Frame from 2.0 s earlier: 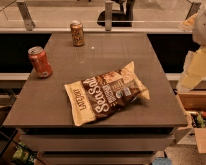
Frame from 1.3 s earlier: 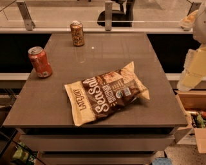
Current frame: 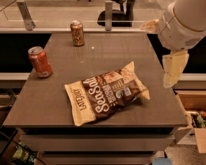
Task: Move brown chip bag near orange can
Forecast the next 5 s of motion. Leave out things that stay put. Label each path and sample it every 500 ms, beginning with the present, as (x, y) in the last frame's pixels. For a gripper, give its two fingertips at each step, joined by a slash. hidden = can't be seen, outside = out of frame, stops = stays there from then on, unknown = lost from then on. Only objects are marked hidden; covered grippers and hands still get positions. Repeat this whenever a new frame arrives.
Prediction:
robot gripper: (140, 27)/(166, 87) (132, 36)/(165, 89) (133, 35)/(165, 88) (127, 42)/(158, 93) (122, 49)/(151, 98) (116, 56)/(144, 103) (109, 63)/(137, 108) (106, 71)/(127, 104) (105, 74)/(122, 102) (106, 75)/(121, 101) (106, 76)/(119, 99)

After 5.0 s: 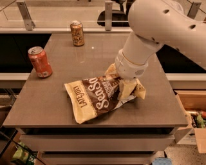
brown chip bag: (104, 93) (106, 88) (111, 81) (114, 75) (118, 65) (122, 55) (123, 47) (122, 41) (121, 38) (117, 36) (112, 34)
robot gripper: (106, 76)/(119, 99) (109, 71)/(120, 93) (113, 65)/(123, 86) (117, 58)/(126, 80) (121, 50)/(129, 71) (125, 40)/(132, 62) (127, 33)/(133, 53) (126, 28)/(132, 47) (125, 25)/(130, 44) (122, 24)/(126, 42) (117, 22)/(121, 40)

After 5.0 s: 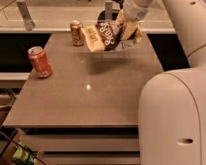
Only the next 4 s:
brown chip bag: (112, 34) (110, 34) (109, 36) (107, 38) (106, 39) stops
robot gripper: (117, 22)/(121, 40) (115, 23)/(119, 40) (113, 24)/(117, 41) (111, 26)/(116, 42) (110, 28)/(115, 44) (110, 28)/(114, 44) (109, 29)/(114, 44) (108, 27)/(115, 47) (105, 22)/(119, 54)

